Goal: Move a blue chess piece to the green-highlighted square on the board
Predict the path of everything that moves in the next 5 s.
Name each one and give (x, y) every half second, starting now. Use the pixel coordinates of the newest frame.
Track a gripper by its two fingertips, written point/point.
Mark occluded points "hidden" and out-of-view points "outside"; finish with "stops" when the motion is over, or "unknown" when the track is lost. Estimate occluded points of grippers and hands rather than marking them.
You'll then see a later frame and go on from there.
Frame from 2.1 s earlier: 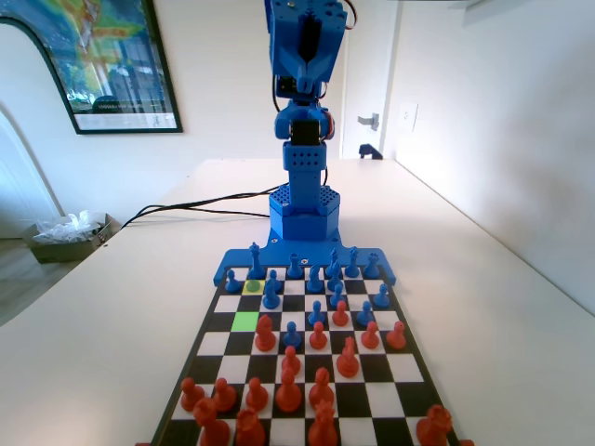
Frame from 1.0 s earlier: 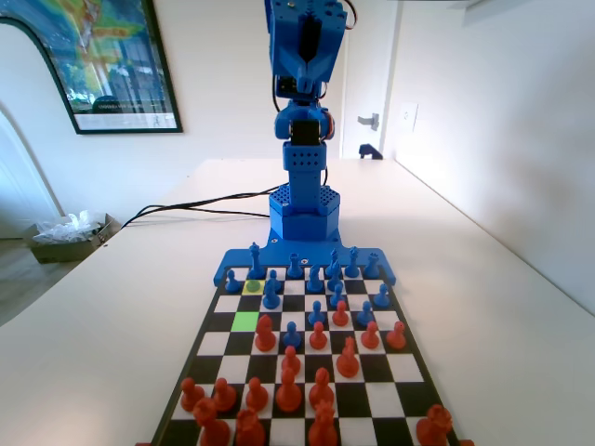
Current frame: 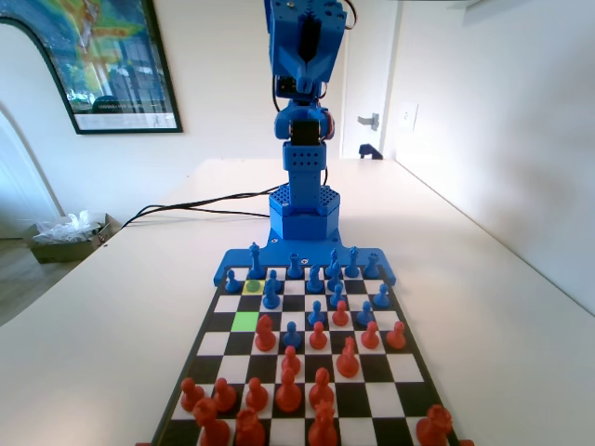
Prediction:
gripper: (298, 113)/(298, 113) (299, 112)/(299, 112) (306, 76)/(306, 76) (289, 134)/(289, 134) (265, 183)/(265, 183) (255, 224)/(255, 224) (252, 250)/(253, 250) (246, 264)/(248, 264) (242, 271)/(245, 271) (243, 287)/(247, 287) (244, 289)/(252, 289)

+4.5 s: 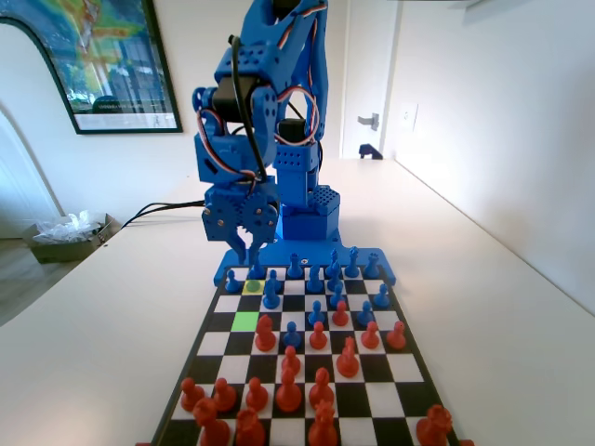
blue pawn: (253, 282) (253, 282) (253, 282) (253, 282) (253, 281) (256, 280) (250, 279) (246, 290) (244, 304) (242, 313) (242, 317)
gripper: (243, 287)/(247, 287) (244, 289)/(252, 289) (243, 293)/(251, 292) (243, 300)/(251, 299) (250, 301)/(252, 301) (250, 297)/(253, 297) (248, 293)/(251, 293) (240, 315)/(242, 315) (237, 331)/(240, 331) (236, 340)/(239, 340) (240, 336)/(243, 337)

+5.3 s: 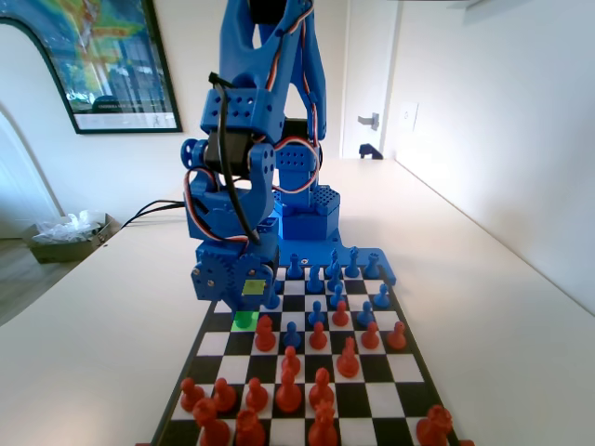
gripper: (240, 336)/(243, 336) (239, 337)/(242, 337) (241, 337)/(250, 337) (244, 323)/(253, 323) (242, 293)/(242, 293) (260, 220)/(260, 220) (292, 161)/(292, 161) (302, 142)/(302, 142) (302, 124)/(302, 124) (301, 112)/(301, 112) (301, 112)/(301, 112)

